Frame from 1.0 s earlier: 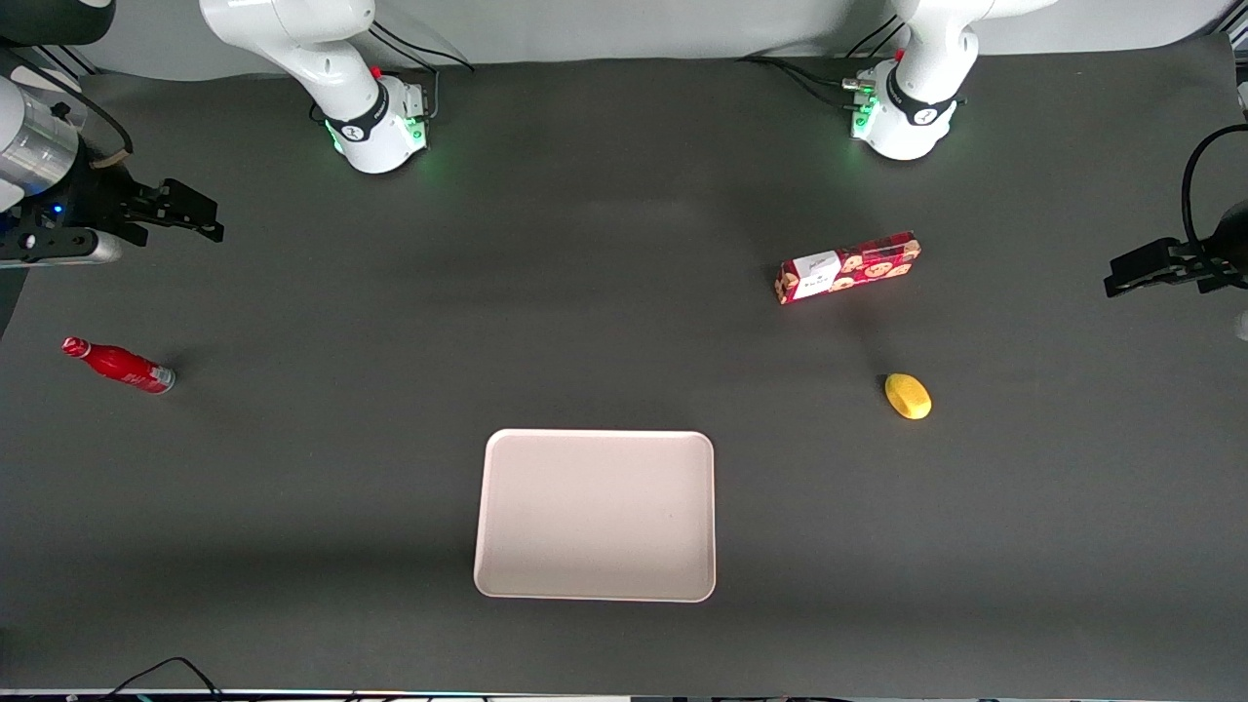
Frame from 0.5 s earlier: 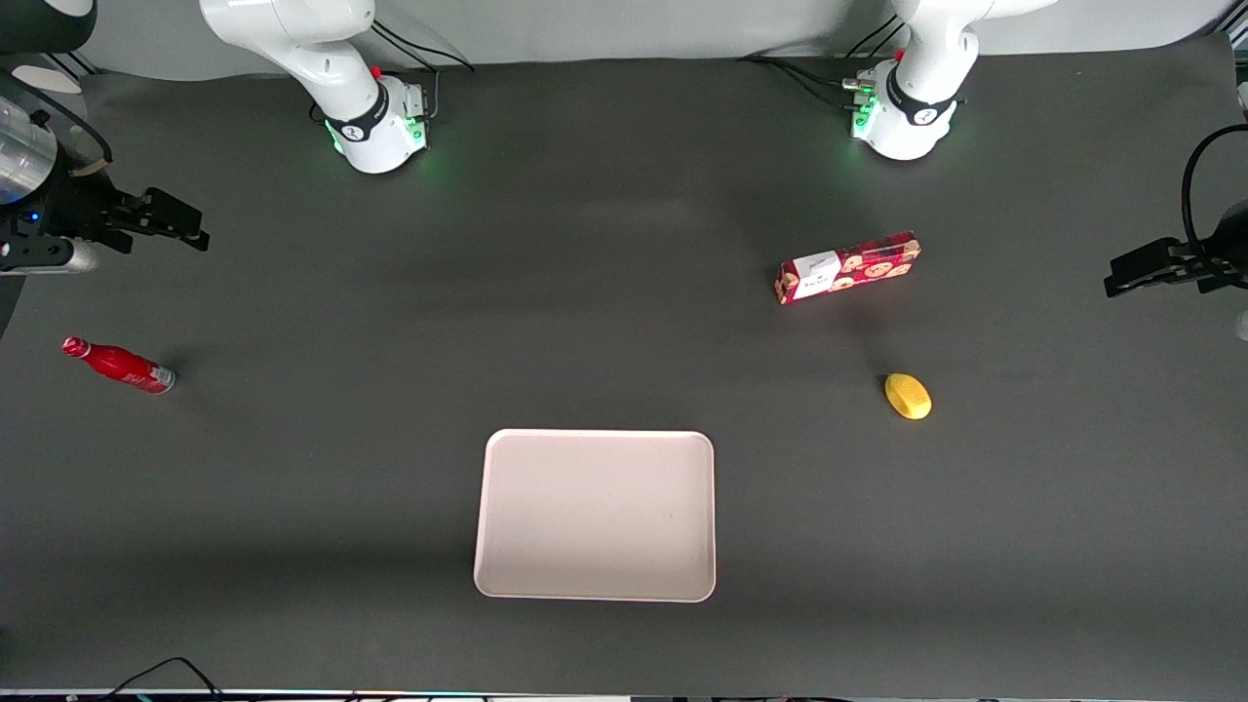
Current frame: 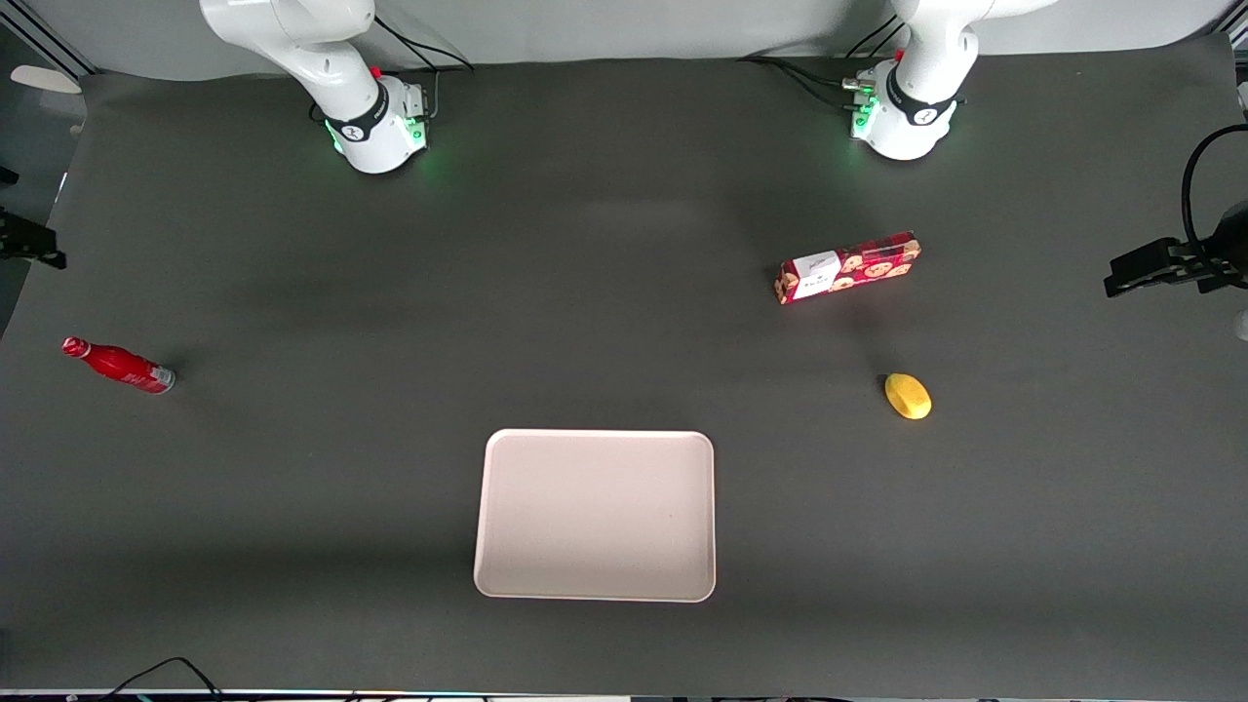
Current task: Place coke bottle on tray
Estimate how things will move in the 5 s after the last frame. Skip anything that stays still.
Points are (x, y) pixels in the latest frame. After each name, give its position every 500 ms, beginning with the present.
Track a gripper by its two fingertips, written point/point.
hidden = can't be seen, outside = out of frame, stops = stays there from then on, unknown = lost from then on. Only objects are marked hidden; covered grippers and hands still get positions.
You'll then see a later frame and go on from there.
red coke bottle: (123, 365) (123, 365) (123, 365) (123, 365) (123, 365) (123, 365) (118, 369) (106, 368) (151, 337) (278, 314) (429, 387)
gripper: outside/(66, 265) outside/(46, 306) (28, 341)/(89, 318) (46, 353)/(103, 329) (66, 356)/(106, 338) (79, 355)/(100, 345) (76, 358)/(94, 348) (47, 364)/(68, 354) (53, 317)/(78, 308) (231, 288)/(256, 284) (398, 394)/(420, 398)

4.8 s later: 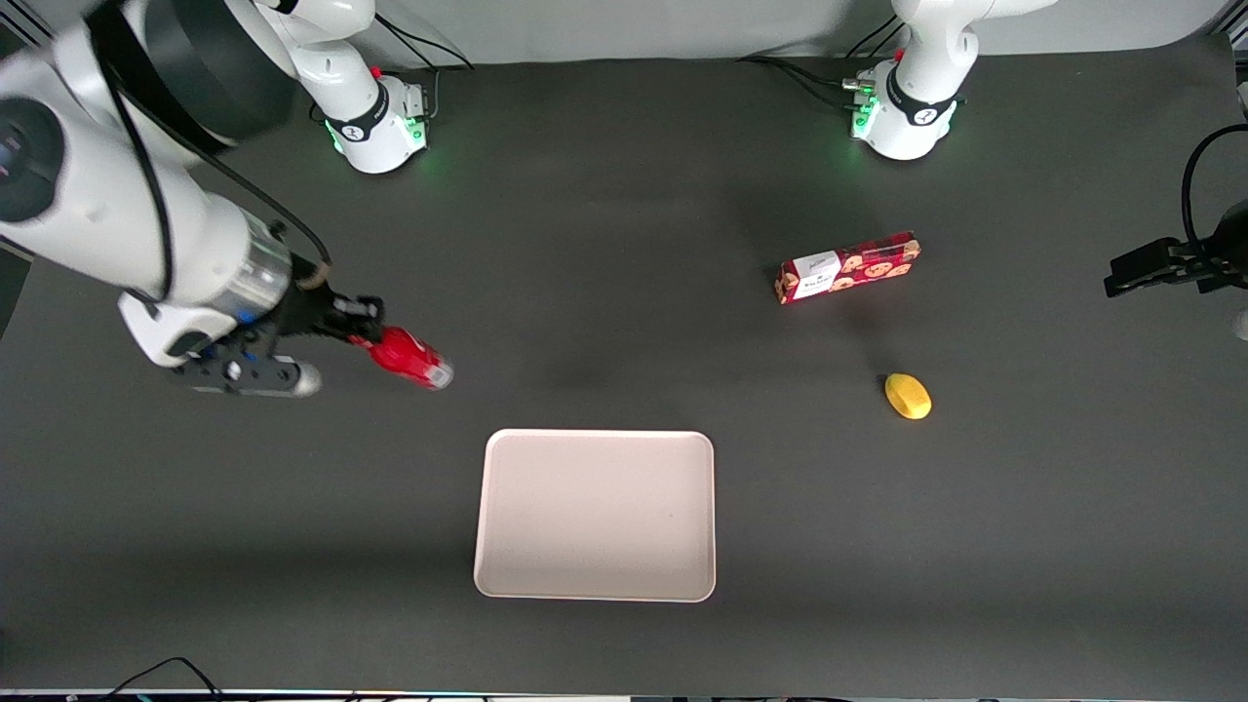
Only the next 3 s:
red coke bottle: (404, 355) (461, 426) (504, 481) stops
gripper: (355, 335)/(379, 336) (445, 443)/(465, 449) (476, 466)/(494, 473) (466, 468)/(507, 484) (364, 400)/(434, 415) (182, 263)/(264, 269) (134, 236)/(204, 239)

